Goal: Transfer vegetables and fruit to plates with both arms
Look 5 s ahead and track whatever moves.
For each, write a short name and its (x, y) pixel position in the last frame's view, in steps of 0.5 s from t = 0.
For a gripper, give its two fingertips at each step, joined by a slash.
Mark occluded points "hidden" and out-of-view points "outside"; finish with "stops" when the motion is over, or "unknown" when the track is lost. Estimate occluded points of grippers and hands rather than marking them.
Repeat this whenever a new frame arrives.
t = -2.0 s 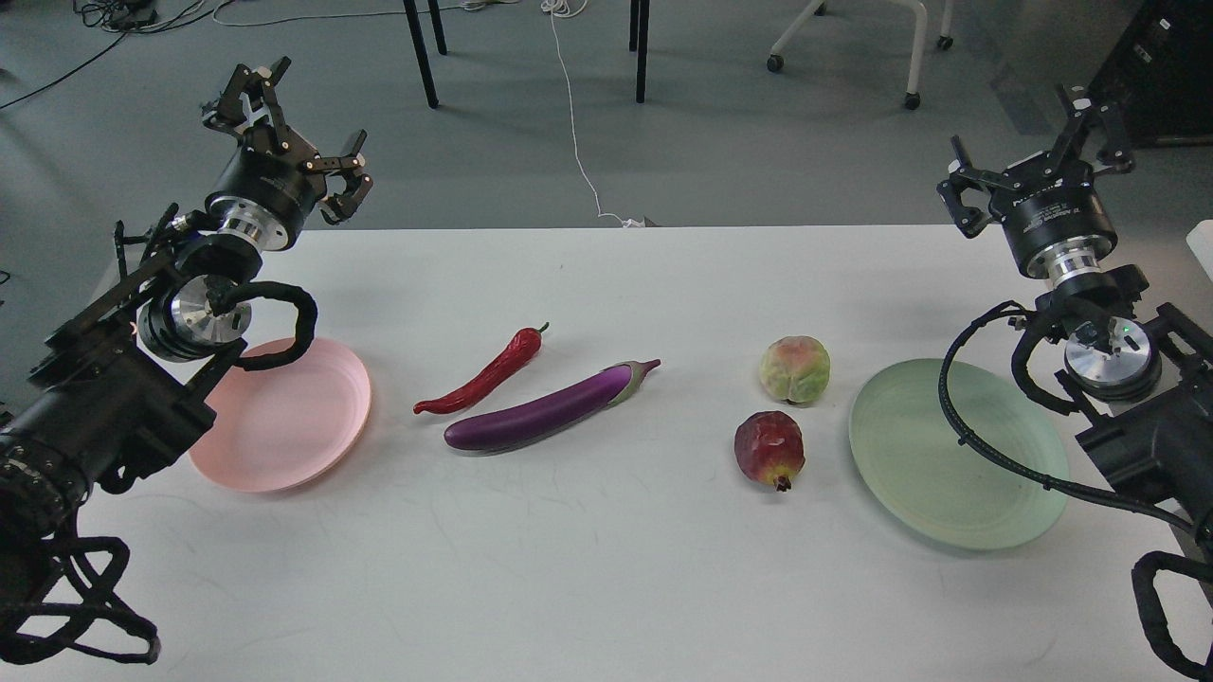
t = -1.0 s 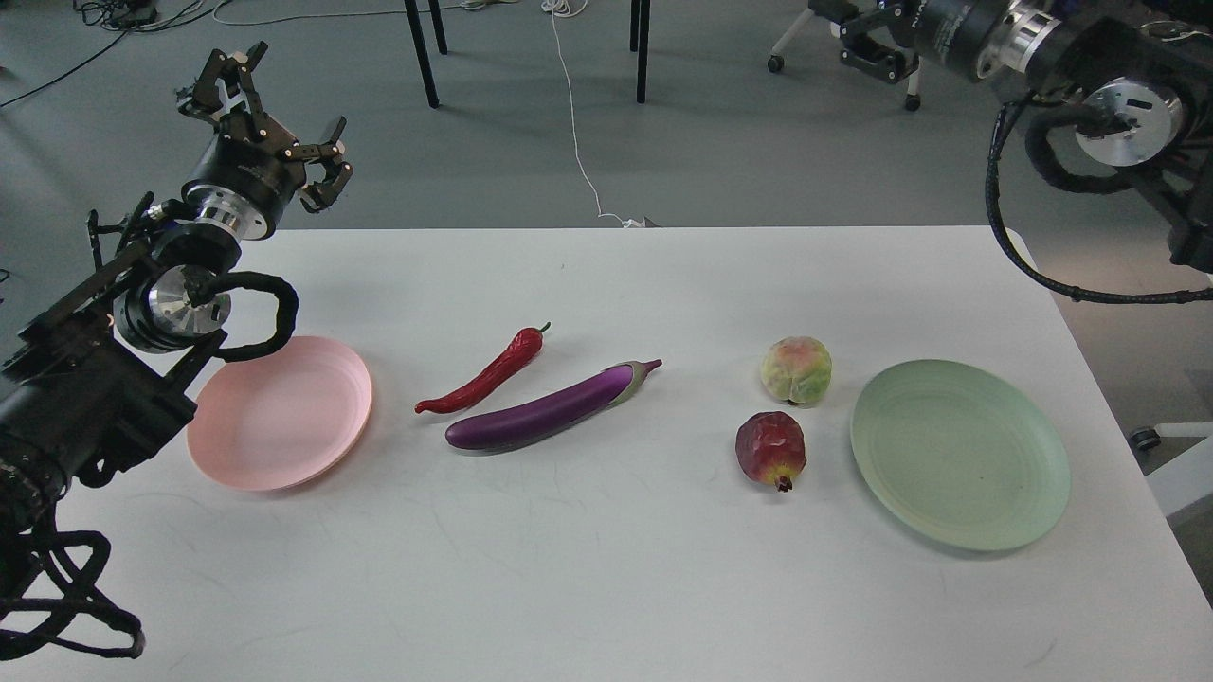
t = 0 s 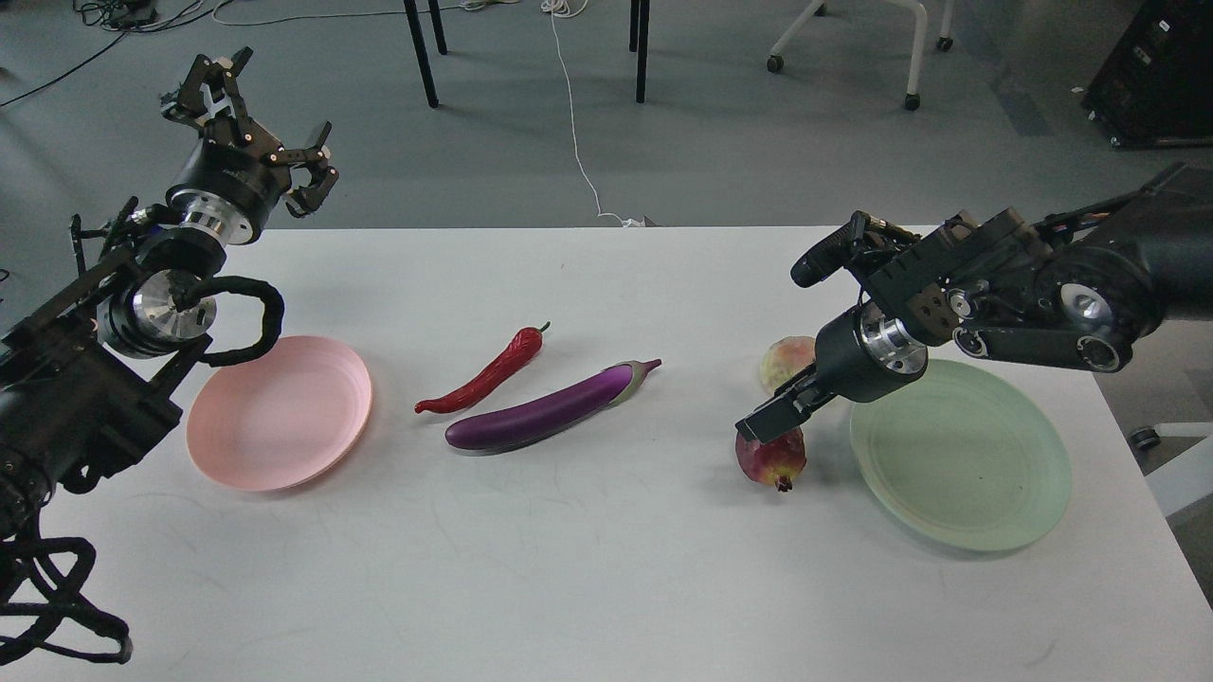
dark red pomegranate: (770, 449) (778, 448) (787, 402) (938, 471) (942, 483) stops
green-pink peach: (794, 369) (794, 369) (794, 369) (794, 369) (794, 369) (794, 369) (793, 371) (831, 385) (901, 404) (940, 419) (941, 420)
robot's left gripper: (249, 55)/(326, 121) (244, 62)/(320, 128) (227, 62)/(304, 128) (237, 67)/(314, 132) (231, 67)/(308, 133) (241, 71)/(316, 136) (232, 73)/(308, 138) (229, 74)/(305, 139) (238, 81)/(312, 146) (224, 56)/(300, 125) (433, 49)/(438, 125)
robot's right gripper: (745, 433)/(792, 394) (754, 463)/(783, 434) (783, 397)/(809, 376) (917, 486)/(963, 450) (899, 417)/(955, 379) (814, 369)/(866, 330) (774, 391)/(807, 362) (826, 353)/(856, 329) (934, 439)/(980, 406) (928, 414)/(985, 381) (891, 132)/(936, 166)

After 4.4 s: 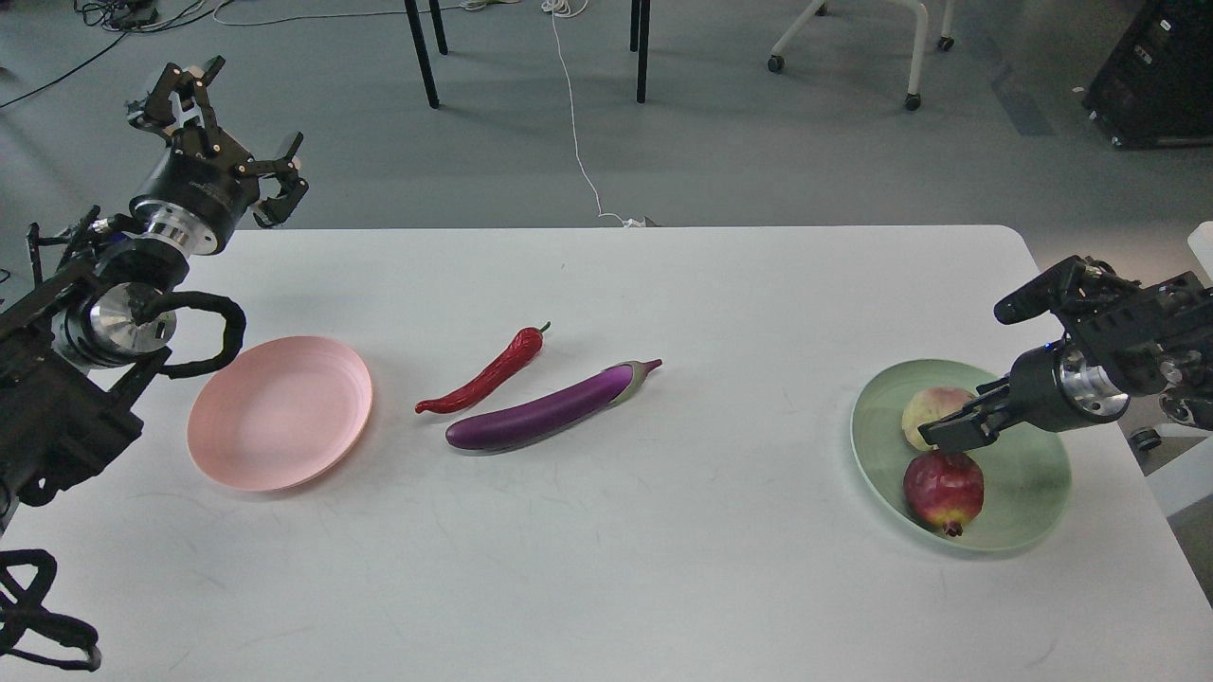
purple eggplant: (550, 409) (550, 409) (550, 409) (550, 409) (546, 406) (494, 331) (330, 331) (272, 370) (275, 397) stops
robot's left gripper: (222, 63)/(299, 131) (385, 32)/(409, 115) (578, 265)/(528, 251) (570, 408)/(547, 374) (549, 435)/(535, 417) (515, 365)/(510, 360) (325, 344)/(318, 341) (284, 407)/(243, 390) (283, 400)/(239, 382) (444, 315)/(406, 289) (501, 389)/(476, 366)
robot's right gripper: (926, 435)/(981, 399) (890, 175)/(945, 195) (967, 26)/(945, 109) (1017, 82)/(953, 158) (1008, 82)/(943, 157) (1029, 70)/(955, 145) (1109, 108)/(1007, 155) (1125, 145)/(1026, 190) (1120, 150)/(1022, 195) (1128, 156)/(1030, 201) (1130, 167)/(1033, 211)

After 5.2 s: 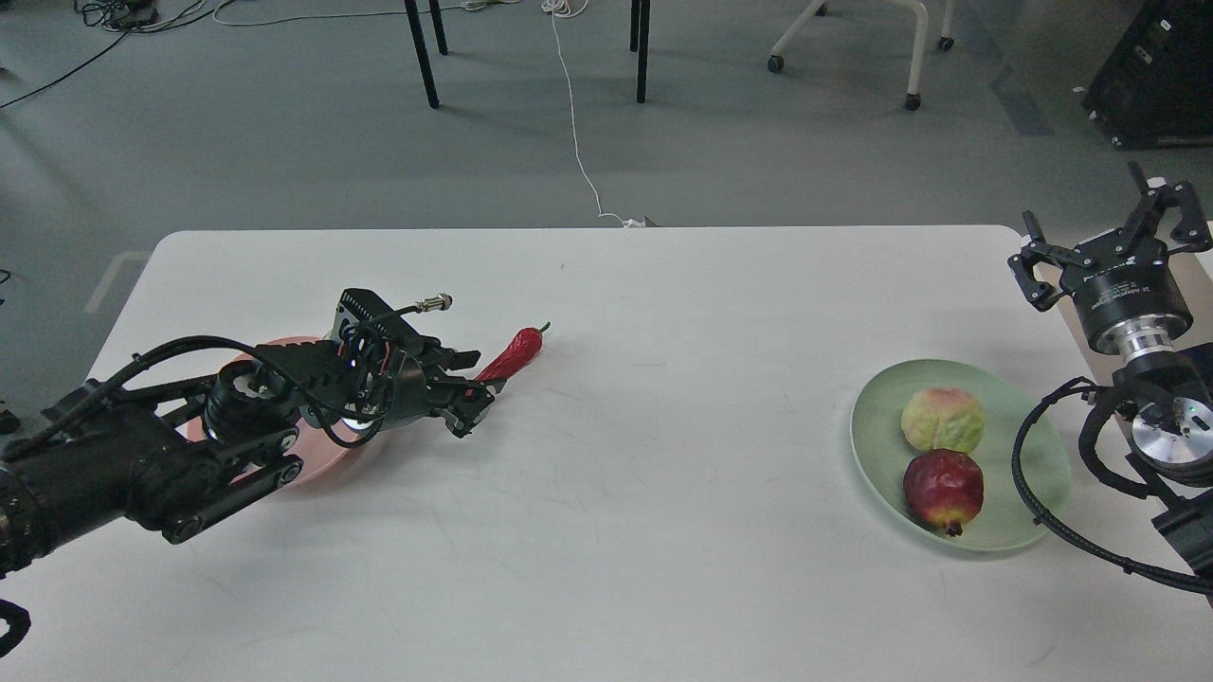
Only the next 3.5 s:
red chili pepper: (487, 375) (416, 349) (345, 323) (264, 335) (255, 370) (248, 396) stops
robot's left gripper: (498, 392)/(478, 373) (485, 405)/(477, 398) (446, 343)/(439, 338) (259, 364)/(249, 359) (265, 387)/(203, 369) (257, 130)/(241, 185) (200, 58)/(268, 129) (211, 98)/(295, 151)
robot's right gripper: (1130, 167)/(1033, 211) (1126, 169)/(1031, 215) (1127, 169)/(1031, 215) (1128, 167)/(1032, 213) (1149, 162)/(1051, 210) (1197, 117)/(1090, 166) (1115, 42)/(1011, 94) (1037, 109)/(946, 150)

